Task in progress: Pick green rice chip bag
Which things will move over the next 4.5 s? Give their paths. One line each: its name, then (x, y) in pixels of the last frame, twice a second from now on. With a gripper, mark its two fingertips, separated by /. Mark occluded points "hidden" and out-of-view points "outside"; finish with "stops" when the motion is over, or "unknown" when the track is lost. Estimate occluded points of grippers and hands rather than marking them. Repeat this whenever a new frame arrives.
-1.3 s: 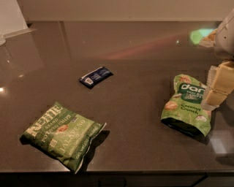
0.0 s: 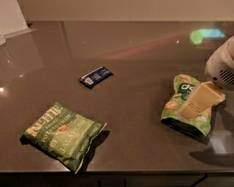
green rice chip bag: (190, 105) (190, 105) (191, 105) (191, 105) (192, 104) (194, 100) (195, 90) (194, 79) (192, 68) (191, 61)
robot gripper: (182, 119)/(208, 72) (177, 126)/(204, 85) (175, 132)/(201, 93) (175, 134)/(198, 100) (178, 127)/(190, 111) (184, 117)/(191, 108) (187, 104)/(192, 98) (187, 94)/(191, 88) (186, 84)/(190, 78) (185, 77)/(189, 72)

